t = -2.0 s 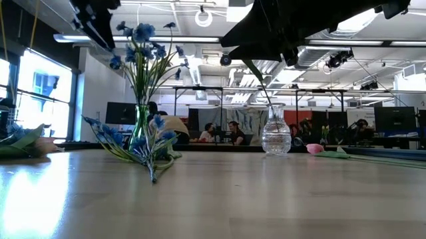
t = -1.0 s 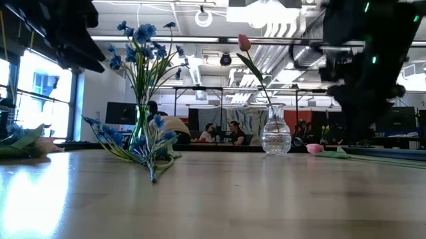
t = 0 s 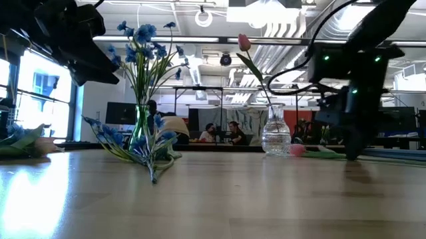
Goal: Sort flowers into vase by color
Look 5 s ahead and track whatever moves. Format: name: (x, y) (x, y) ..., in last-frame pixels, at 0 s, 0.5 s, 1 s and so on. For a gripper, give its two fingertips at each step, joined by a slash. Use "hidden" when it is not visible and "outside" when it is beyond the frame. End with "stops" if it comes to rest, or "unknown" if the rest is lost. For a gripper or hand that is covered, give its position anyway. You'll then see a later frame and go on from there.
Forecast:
pink tulip: (346, 155) (331, 125) (300, 41) (289, 46) (283, 62) (285, 80) (286, 86) stops
robot's left gripper: (118, 81)/(115, 71) (119, 82)/(118, 73) (125, 74)/(123, 64) (125, 75)/(123, 66) (125, 76)/(123, 68) (125, 76)/(123, 68) (125, 76)/(123, 68) (125, 77)/(124, 67) (107, 87)/(105, 75) (68, 121)/(69, 118) (53, 135)/(59, 133)
robot's right gripper: (354, 162)/(355, 162) (351, 132)/(351, 132) (296, 23)/(296, 23) (289, 25)/(289, 25) (279, 55)/(279, 55) (279, 87)/(285, 91) (301, 84)/(308, 88) (282, 77)/(288, 82) (231, 120)/(239, 122) (219, 128)/(227, 129) (212, 116)/(219, 115)

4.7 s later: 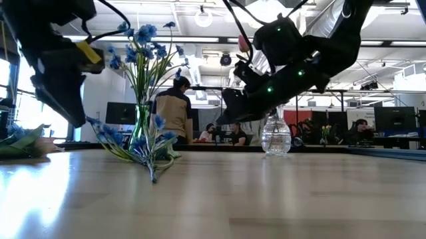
peach-pink tulip: (17, 145) (17, 145) (17, 145) (24, 144) (59, 137) (92, 125) (112, 94) (133, 63) (150, 38) (181, 30) (244, 19)
blue flower bunch: (134, 145) (134, 145) (134, 145) (136, 145) (144, 142) (153, 137) (146, 140) (138, 143) (132, 146) stops
robot's left gripper: (79, 125)/(82, 123) (40, 135)/(47, 133) outside/(4, 141) (1, 146)/(17, 146) (32, 158)/(37, 157) (91, 128)/(91, 128) (111, 62)/(112, 62) (142, 22)/(142, 22) (166, 26)/(166, 25) (168, 24)/(168, 24) (160, 53)/(161, 51)
robot's right gripper: (216, 123)/(224, 123) (209, 116)/(216, 116) (211, 126)/(218, 125) (213, 129)/(219, 130) (212, 128)/(219, 129) (214, 130)/(220, 131) (220, 87)/(225, 90) (193, 35)/(193, 43) outside/(191, 10) outside/(165, 5) (212, 17)/(212, 17)

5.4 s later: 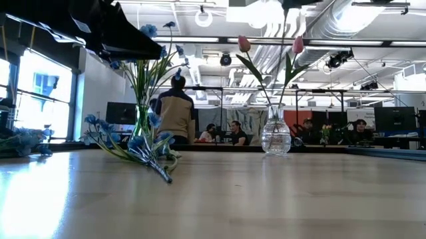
peach-pink tulip: (284, 35) (281, 58) (282, 82) (286, 88) stops
blue flower bunch: (15, 142) (15, 142) (15, 142) (15, 142) (15, 142) (15, 142) (15, 142) (33, 132) (65, 114) (95, 90) (119, 36)
robot's left gripper: (160, 56)/(161, 52) (160, 54)/(161, 50) (160, 54)/(161, 50) (160, 54)/(161, 50) (160, 56)/(161, 52) (147, 81)/(146, 76) outside outside outside (94, 82)/(95, 82) (120, 43)/(120, 43)
robot's right gripper: (283, 6)/(283, 6) (280, 35)/(280, 35) (281, 55)/(287, 57) (298, 71)/(305, 74) (322, 85)/(330, 87) (303, 107)/(306, 116) (264, 64)/(266, 73) (256, 86)/(259, 93) (255, 86)/(258, 93) (252, 59)/(248, 69) (227, 32)/(226, 42)

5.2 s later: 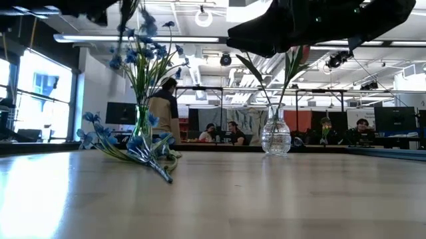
pink tulip: (165, 153) (165, 153) (165, 153) (165, 153) (165, 153) (165, 153) (165, 153) (165, 153) (165, 154) (188, 154) (237, 131)
blue flower bunch: (128, 15) (154, 28) (153, 42) (153, 56) (149, 67) (145, 73) (142, 75) stops
robot's left gripper: outside (158, 24)/(158, 24) (156, 40)/(156, 40) (155, 59)/(155, 59) (147, 76)/(152, 76) (133, 72)/(137, 71) (120, 76)/(125, 74) (93, 53)/(94, 48) (85, 91)/(87, 86) (131, 72)/(134, 68) (131, 82)/(134, 78)
robot's right gripper: (228, 34)/(226, 43) (228, 48)/(229, 54) (228, 49)/(229, 57) (228, 49)/(229, 57) (228, 49)/(229, 57) (228, 49)/(229, 57) (228, 50)/(230, 58) (230, 61)/(233, 71) (186, 137)/(198, 139) (174, 164)/(180, 163) (240, 145)/(240, 145)

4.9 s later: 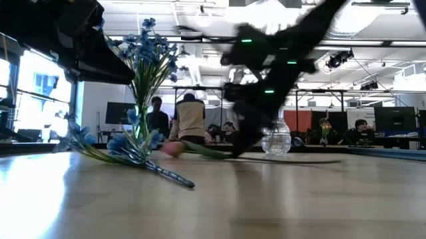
pink tulip: (233, 155) (259, 49) (263, 11) (248, 12) (239, 13) (240, 14) (226, 22) (223, 28) (238, 28) (263, 28) (283, 36)
robot's left gripper: (131, 80)/(134, 76) (155, 57)/(155, 55) outside outside outside outside (228, 9)/(228, 9) (228, 23)/(228, 23) (228, 31)/(228, 31) (216, 58)/(219, 58) (205, 76)/(209, 78)
robot's right gripper: (230, 158)/(231, 158) outside outside outside outside outside (219, 0)/(218, 6) (229, 5)/(228, 10) (214, 1)/(215, 5) (230, 13)/(230, 13) (284, 19)/(284, 19)

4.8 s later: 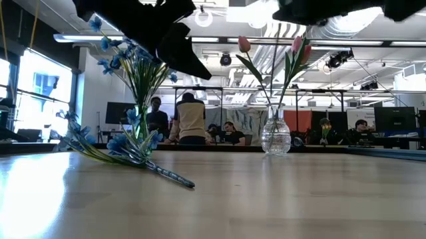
pink tulip: (278, 28) (286, 48) (282, 65) (274, 75) (258, 85) stops
blue flower bunch: (121, 148) (121, 148) (121, 148) (121, 148) (121, 148) (121, 148) (120, 146) (152, 81) (154, 28) (134, 30) (141, 34)
robot's left gripper: (204, 76)/(209, 78) (205, 73)/(209, 75) (176, 57)/(179, 55) (103, 61)/(107, 55) (136, 119)/(142, 115) (130, 159)/(160, 150) (118, 168)/(135, 168) (149, 104)/(150, 104) (158, 40)/(158, 40) (127, 55)/(127, 55) (132, 48)/(132, 48)
robot's right gripper: (270, 16)/(270, 16) (279, 37)/(279, 37) (269, 53)/(274, 52) (275, 19)/(283, 23) outside outside outside (356, 22)/(341, 29) (347, 44)/(334, 49) (343, 39)/(331, 43) (327, 28)/(319, 32)

